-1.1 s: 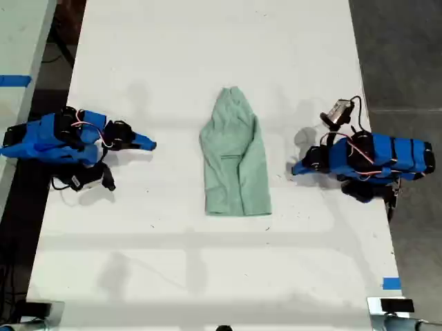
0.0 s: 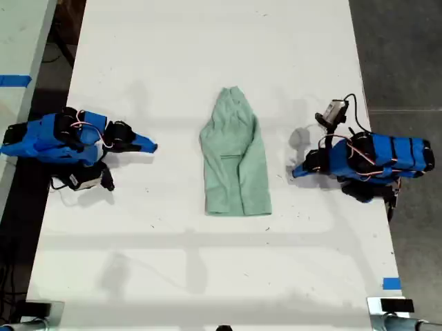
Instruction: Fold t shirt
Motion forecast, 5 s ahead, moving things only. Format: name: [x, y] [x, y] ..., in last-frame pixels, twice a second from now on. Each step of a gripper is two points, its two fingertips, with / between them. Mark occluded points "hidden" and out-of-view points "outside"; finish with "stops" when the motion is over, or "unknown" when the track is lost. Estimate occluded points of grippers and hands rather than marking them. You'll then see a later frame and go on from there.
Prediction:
green t-shirt: [235, 157] [235, 157] [235, 157] [235, 158] [236, 140] [238, 127] stops
robot's left gripper: [156, 149]/[156, 149] [196, 190]/[207, 191] [213, 212]/[217, 212] [214, 212]/[215, 212] [226, 147]/[226, 146] [212, 97]/[219, 93] [176, 88]/[176, 88] [143, 173]/[143, 173] [147, 176]/[150, 174] [149, 171]/[152, 169] [149, 171]/[152, 169]
robot's right gripper: [294, 173]/[294, 173] [267, 182]/[276, 182] [266, 193]/[277, 192] [254, 202]/[255, 202] [243, 140]/[244, 140] [288, 101]/[318, 105] [292, 125]/[294, 125] [288, 174]/[289, 174] [292, 178]/[298, 182] stops

